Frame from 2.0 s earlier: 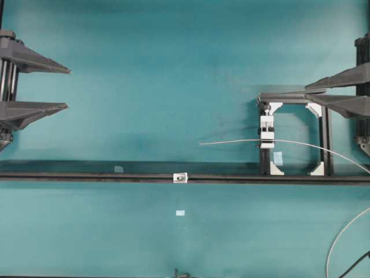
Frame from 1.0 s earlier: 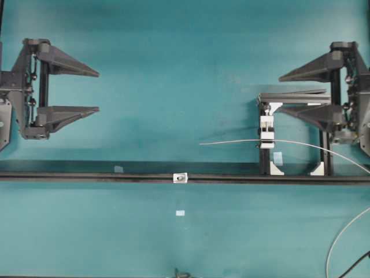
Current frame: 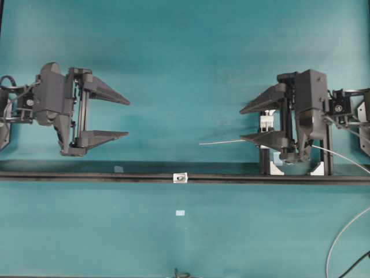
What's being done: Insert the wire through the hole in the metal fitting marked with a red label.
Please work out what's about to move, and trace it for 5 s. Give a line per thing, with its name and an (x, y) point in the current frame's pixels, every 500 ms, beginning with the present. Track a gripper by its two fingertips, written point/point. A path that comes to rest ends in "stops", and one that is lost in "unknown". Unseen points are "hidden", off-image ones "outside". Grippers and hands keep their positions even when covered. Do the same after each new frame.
thin white wire: (290, 142) (290, 142) (290, 142) (290, 142) (290, 142) (290, 142) (290, 141) (289, 141) (289, 141) (290, 144) (290, 150)
robot's left gripper: (129, 104)/(127, 134) (133, 108)/(131, 137) (133, 108)/(131, 137) (133, 108)/(132, 137) (133, 108)/(132, 137) (133, 108)/(132, 137) (132, 108)/(131, 137) (132, 108)/(131, 137) (131, 106)/(130, 136) (125, 102)/(124, 133) (120, 118)/(116, 148)
robot's right gripper: (246, 140)/(247, 110) (238, 148)/(240, 119) (232, 151)/(235, 124) (226, 152)/(230, 125) (226, 149)/(228, 129) (226, 149)/(229, 130) (228, 140)/(228, 138) (227, 140)/(227, 139) (227, 135)/(227, 134) (233, 129)/(233, 128) (235, 142)/(235, 141)

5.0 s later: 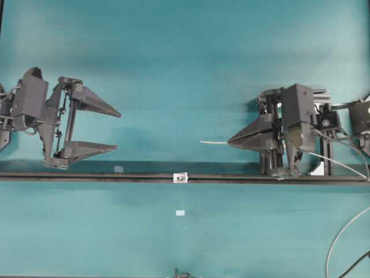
thin white wire: (290, 149) (289, 160) (288, 171) (286, 183) (285, 185) stops
robot's left gripper: (120, 118)/(116, 148) (126, 129)/(122, 158) (137, 143)/(132, 171) (141, 158)/(134, 185) (147, 162)/(140, 190) (147, 164)/(140, 191) stops
robot's right gripper: (235, 141)/(235, 140) (231, 153)/(231, 152) (232, 167)/(232, 166) (226, 179)/(226, 179) (225, 183)/(225, 182) (224, 183)/(224, 183) (224, 183)/(224, 182) (224, 179)/(224, 178) stops

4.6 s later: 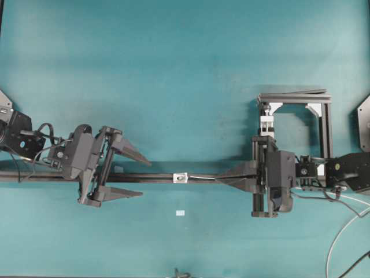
thin white wire: (284, 186) (283, 187) (283, 187) (282, 188) (281, 189) (279, 189) (277, 189) (275, 190) (274, 190) stops
robot's left gripper: (148, 166)/(141, 192) (148, 166)/(141, 192) (149, 166)/(142, 193) (149, 166)/(142, 193) (150, 166)/(143, 193) (152, 167)/(145, 194) (154, 166)/(148, 193) (158, 161)/(153, 188) (165, 159)/(161, 185) (172, 162)/(168, 188) (170, 174)/(170, 175)
robot's right gripper: (221, 178)/(221, 177) (221, 178)/(221, 178) (219, 179)/(219, 178) (218, 180)/(218, 179) (215, 180)/(215, 179) (210, 180)/(210, 179) (204, 179)/(204, 178) (199, 177)/(199, 176) stops

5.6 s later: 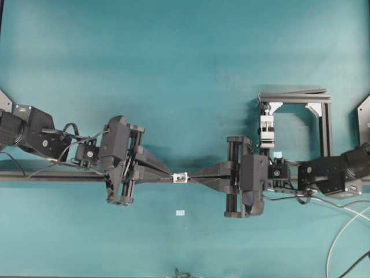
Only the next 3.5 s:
thin white wire: (272, 190) (271, 191) (262, 191) (249, 190) (245, 188) (244, 188) (246, 188) (248, 188)
robot's left gripper: (170, 175)/(170, 175) (165, 179)/(165, 179) (144, 178)/(144, 178) (117, 173)/(117, 173) (104, 173)/(104, 173) (104, 176)/(103, 176) (110, 161)/(102, 193) (113, 146)/(106, 183)
robot's right gripper: (196, 176)/(196, 175) (197, 190)/(201, 156) (208, 188)/(211, 153) (214, 186)/(217, 152) (215, 186)/(218, 152) (215, 186)/(218, 152) (215, 186)/(218, 152) (222, 183)/(224, 147)

